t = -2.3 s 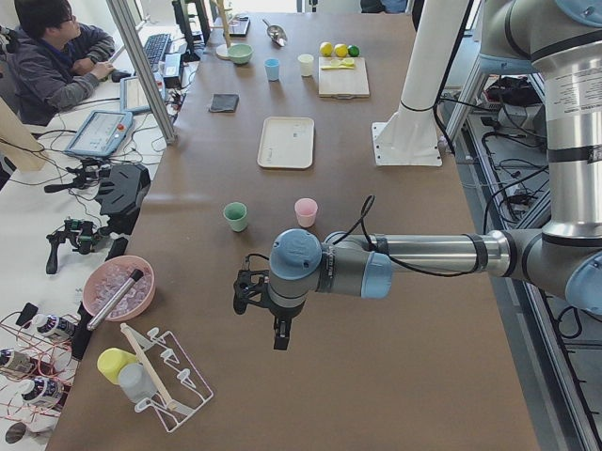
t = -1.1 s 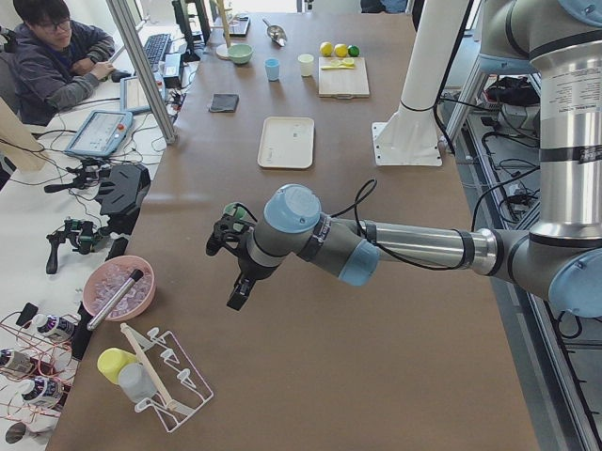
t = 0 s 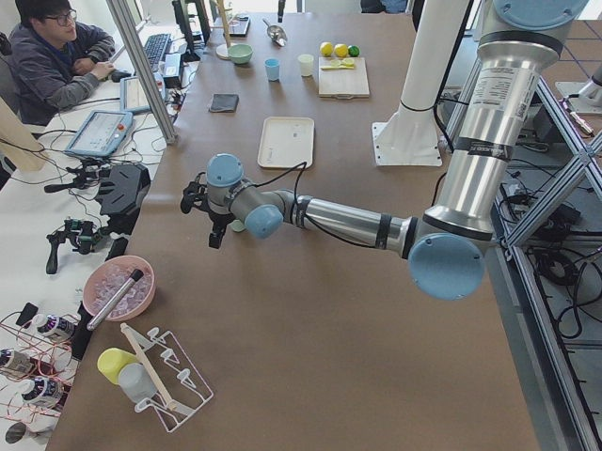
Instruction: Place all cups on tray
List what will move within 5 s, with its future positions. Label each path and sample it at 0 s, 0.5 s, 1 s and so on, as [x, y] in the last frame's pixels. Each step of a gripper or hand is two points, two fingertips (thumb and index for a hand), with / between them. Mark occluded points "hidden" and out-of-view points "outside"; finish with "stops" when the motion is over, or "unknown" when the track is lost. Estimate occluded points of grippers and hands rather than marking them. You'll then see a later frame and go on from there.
green cup: [235, 217] [236, 218] [239, 210] [247, 182] [254, 154] [261, 152] [268, 150] [269, 149] [269, 148] [269, 148] hidden
robot's left gripper: [217, 246]/[227, 221] [229, 226]/[236, 205] [235, 227]/[239, 219] [234, 203]/[234, 203] [254, 164]/[254, 163] [272, 152]/[272, 152] [268, 150]/[269, 147] [250, 149]/[255, 131] [243, 151]/[248, 133] [243, 154]/[248, 136] [243, 157]/[249, 139]
robot's right gripper: [280, 22]/[282, 12] [276, 37]/[279, 27] [277, 37]/[279, 28] [280, 37]/[282, 28] [290, 36]/[291, 27] [293, 36]/[294, 28] [294, 37]/[295, 28] [298, 43]/[299, 36] [305, 53]/[305, 46] [307, 59]/[308, 55] [304, 61]/[304, 60]

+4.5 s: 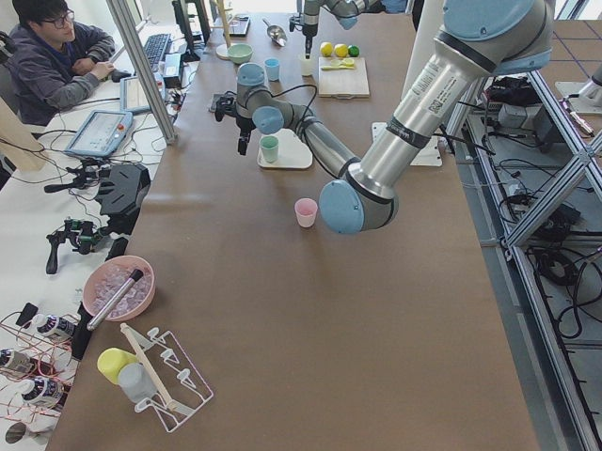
pink cup: [306, 212] [306, 212] [306, 212] [306, 212] [306, 212] [306, 212] [306, 212] [306, 212] [305, 205] [304, 194] [302, 182]
pale yellow cup: [306, 65] [305, 78] [304, 91] [304, 104] [304, 112] [304, 118] [304, 119] [305, 119] hidden hidden hidden
robot's left gripper: [243, 155]/[248, 136] [243, 158]/[249, 139] [237, 170]/[244, 152] [230, 185]/[240, 166] [230, 187]/[239, 168] [230, 188]/[240, 169] [247, 207]/[255, 187] [278, 233]/[285, 211] [296, 231]/[301, 210] [305, 228]/[307, 218] [301, 198]/[302, 197]
robot's right gripper: [307, 59]/[308, 55] [303, 61]/[303, 61] [295, 73]/[295, 72] [306, 96]/[306, 96] [308, 106]/[308, 106] [304, 109]/[307, 105] [285, 87]/[292, 78] [278, 61]/[282, 52] [279, 53]/[282, 43] stops

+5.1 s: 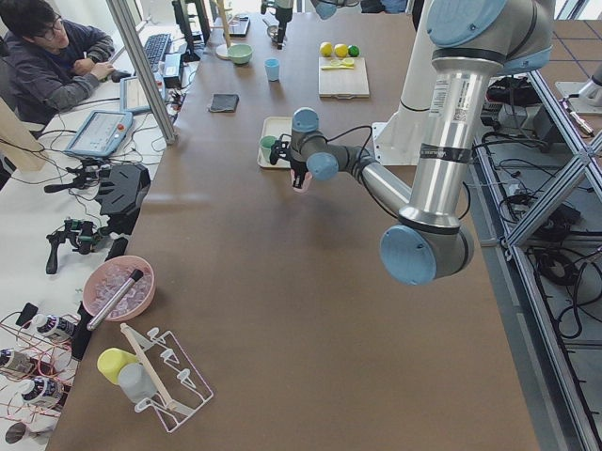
pink cup: [302, 179] [301, 161] [300, 144] [299, 148] stops
robot's left gripper: [299, 187]/[299, 187] [300, 154]/[300, 154] [298, 152]/[299, 151] [294, 150]/[296, 142] [272, 152]/[278, 135] [262, 159]/[270, 142] [258, 162]/[266, 145] [253, 163]/[261, 145] [249, 166]/[258, 149] stops
robot's right gripper: [280, 49]/[282, 38] [278, 48]/[280, 37] [275, 53]/[276, 42] [276, 54]/[277, 44] [274, 59]/[275, 49] [274, 64]/[275, 54] [274, 67]/[276, 60] [274, 67]/[274, 66] [275, 78]/[276, 78] [281, 102]/[281, 102] [278, 108]/[283, 102]

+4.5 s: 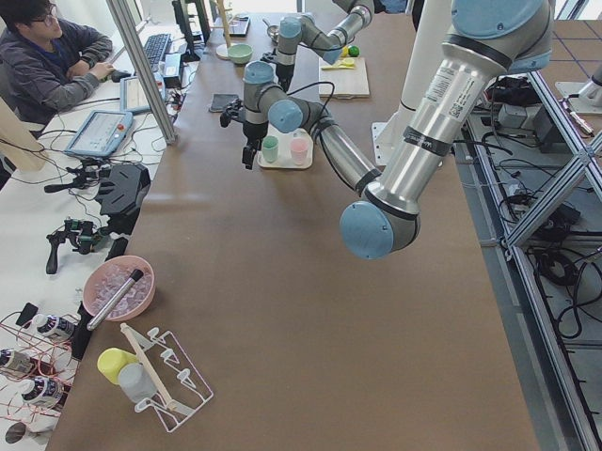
hand on the left: [86, 63]/[87, 70] [83, 65]/[84, 72] [81, 68]/[81, 74] [78, 70]/[78, 76] stops
robot's left gripper: [249, 169]/[258, 152] [249, 171]/[258, 154] [235, 188]/[246, 171] [212, 245]/[227, 224] [220, 319]/[238, 291] [265, 349]/[275, 315] [271, 341]/[278, 307] [281, 351]/[286, 315] [279, 353]/[285, 317] stops
robot's right gripper: [281, 103]/[281, 103] [277, 107]/[283, 101] [270, 76]/[276, 67] [272, 32]/[275, 23] [291, 11]/[291, 2] [303, 12]/[303, 3] stops

